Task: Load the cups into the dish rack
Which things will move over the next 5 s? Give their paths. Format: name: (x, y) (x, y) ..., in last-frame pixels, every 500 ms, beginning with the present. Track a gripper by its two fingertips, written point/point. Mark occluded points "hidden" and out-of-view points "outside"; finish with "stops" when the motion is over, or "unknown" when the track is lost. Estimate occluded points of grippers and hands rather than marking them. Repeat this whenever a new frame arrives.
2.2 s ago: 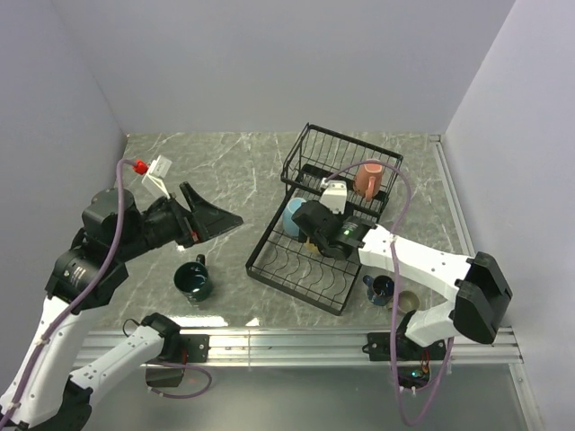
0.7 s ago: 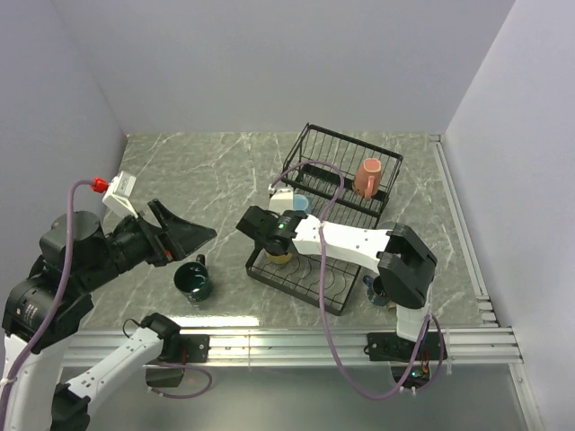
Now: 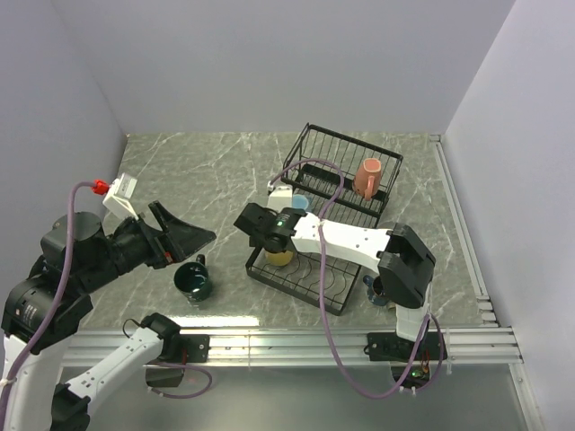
dark green mug: (193, 280) (193, 280) (193, 280) (193, 280) (195, 278) (205, 259) (226, 211) (244, 192) (248, 194) (243, 200) (244, 202)
robot's left gripper: (193, 239)/(214, 232) (198, 236)/(218, 230) (209, 260)/(235, 249) (199, 271)/(225, 261) (202, 279)/(220, 273) (211, 277)/(214, 276) (236, 196)/(238, 194) (250, 189)/(250, 189) (248, 195)/(246, 195) (241, 202)/(239, 201) (244, 204)/(242, 204)
robot's right gripper: (264, 237)/(293, 237) (265, 233)/(297, 234) (267, 240)/(302, 238) (315, 232)/(351, 234) (327, 231)/(363, 234) (341, 225)/(377, 230) (328, 208)/(359, 207) (279, 207)/(297, 203) (270, 203)/(282, 197) (260, 199)/(268, 193) (251, 197)/(260, 193)

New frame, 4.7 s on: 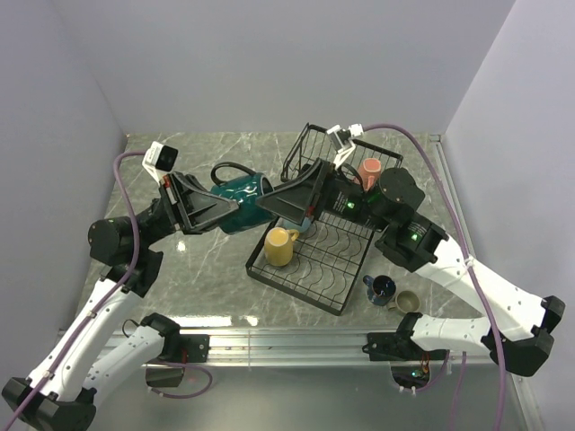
dark green mug: (242, 201) (246, 203) (260, 208) (294, 221) (311, 260) (309, 272) (306, 273) (307, 273) (309, 272) (313, 270) (314, 270)
robot's left gripper: (241, 203)/(238, 202) (246, 205)/(245, 204) (252, 209)/(248, 206) (250, 208)/(252, 200) (233, 211)/(247, 202) (227, 218)/(244, 208) (225, 220)/(242, 210) (224, 220)/(241, 211) (225, 220)/(242, 211) (224, 221)/(242, 213) (230, 225)/(247, 217)
robot's right gripper: (256, 198)/(263, 192) (249, 197)/(258, 193) (264, 201)/(277, 198) (293, 209)/(314, 208) (299, 258)/(328, 254) (297, 265)/(326, 261) (293, 274)/(322, 269) (293, 276)/(323, 270) (282, 269)/(314, 263) (297, 273)/(330, 269) (367, 275)/(386, 284)

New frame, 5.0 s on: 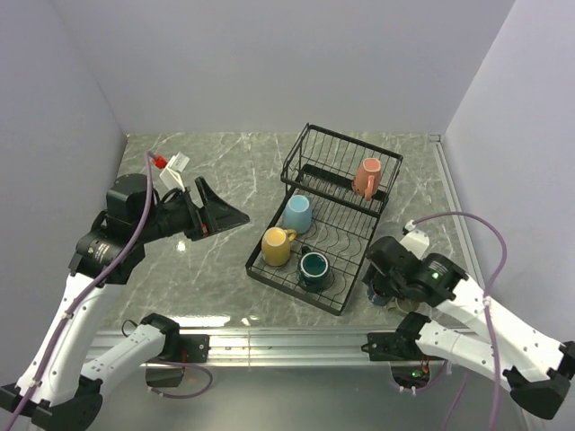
dark blue mug: (380, 289) (380, 289) (379, 294) (378, 261) (331, 212) (289, 182) (281, 177) (282, 175) (287, 167) (304, 159) (317, 157)
robot's left gripper: (231, 225)/(248, 217) (225, 230)/(243, 224) (222, 231)/(240, 226) (234, 208)/(251, 202) (260, 186)/(264, 181) (266, 180)/(270, 174) (275, 173)/(276, 167) (279, 173)/(281, 168) (282, 167)/(285, 162) (296, 129)/(310, 124) (305, 159)/(326, 161)
robot's right gripper: (368, 277)/(387, 285) (369, 284)/(379, 289) (372, 287)/(372, 287) (380, 256)/(380, 256) (333, 199)/(333, 199) (301, 176)/(301, 176) (292, 172)/(292, 172) (295, 168)/(295, 168) (301, 154)/(300, 166) (347, 157)/(360, 173) (373, 194)/(391, 209)

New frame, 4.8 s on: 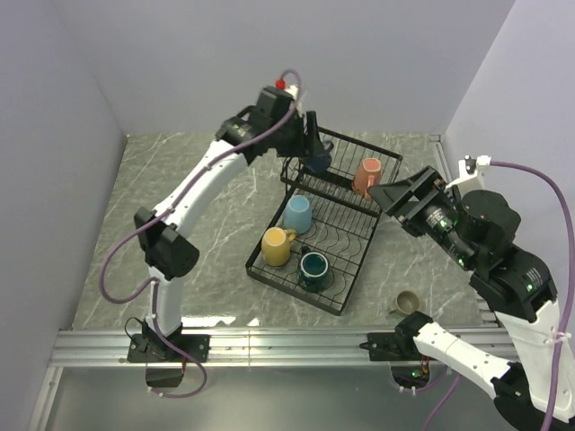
small beige cup: (406, 304) (406, 304) (406, 304) (406, 304) (406, 304) (406, 304) (406, 304) (406, 304) (402, 297) (398, 282) (386, 260)
robot's left gripper: (303, 153)/(323, 153) (296, 154)/(319, 156) (293, 154)/(326, 160) (291, 154)/(324, 157) (223, 136)/(261, 132) (201, 161)/(240, 158) (195, 179)/(233, 178) (194, 187)/(232, 185) (188, 192)/(225, 187) (188, 194)/(226, 188) (223, 177)/(257, 172)
robot's right gripper: (368, 187)/(386, 201) (378, 204)/(396, 218) (373, 211)/(392, 225) (374, 215)/(394, 228) (370, 229)/(396, 245) (375, 262)/(396, 274) (389, 288)/(403, 301) (390, 286)/(402, 298) (393, 290)/(394, 290) (394, 286)/(394, 286) (392, 254)/(392, 254)

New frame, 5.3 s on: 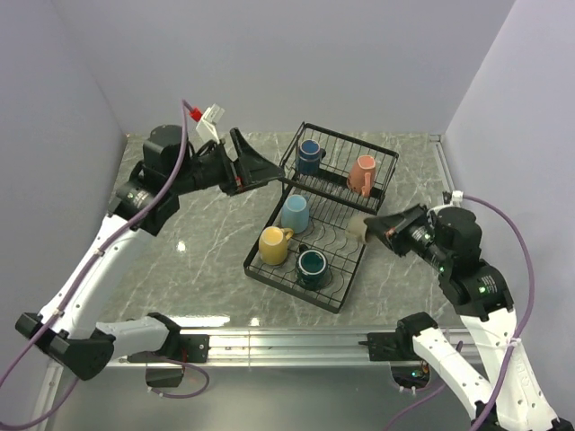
small beige cup: (360, 229) (333, 185) (311, 174) (291, 180) (281, 190) (284, 188) (300, 173) (327, 160) (333, 169) (338, 171) hidden
robot's left gripper: (266, 181)/(283, 172) (279, 181)/(273, 166) (285, 185)/(280, 168) (285, 186)/(281, 169) (285, 186)/(286, 175) (285, 187)/(288, 177) (292, 156)/(304, 146) (318, 160)/(338, 156) (318, 158)/(341, 158) (333, 159)/(356, 166) (324, 148)/(347, 158)
robot's right gripper: (366, 219)/(366, 219) (344, 170)/(344, 170) (314, 167)/(314, 167) (304, 172)/(304, 172) (291, 180)/(291, 180) (293, 182)/(293, 182) (337, 168)/(347, 176) (372, 208)/(383, 215) (377, 221)/(387, 227) (377, 230)/(386, 234) (379, 234)/(388, 238)

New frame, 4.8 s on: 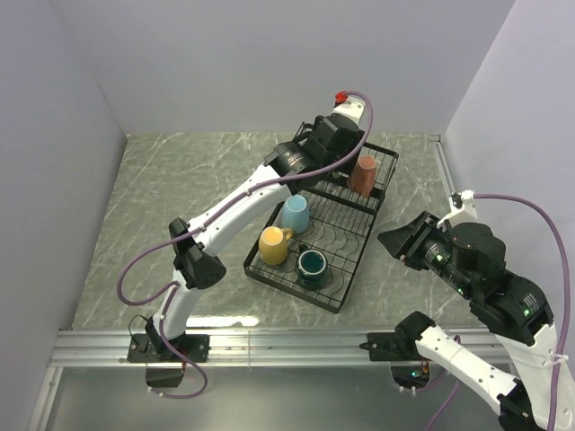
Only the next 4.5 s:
robot's left gripper: (326, 149)/(349, 157) (321, 151)/(342, 162) (326, 156)/(346, 168) (324, 160)/(345, 172) (318, 153)/(348, 168) (285, 145)/(321, 154) (203, 212)/(238, 207) (156, 232)/(189, 220) (154, 226)/(183, 215) (157, 212)/(185, 204)
robot's right gripper: (379, 234)/(388, 238) (377, 234)/(385, 238) (374, 236)/(383, 240) (367, 235)/(380, 241) (363, 235)/(377, 241) (357, 238)/(369, 244) (353, 251)/(365, 256) (358, 254)/(369, 259) (364, 260)/(375, 265) (364, 260)/(377, 265)

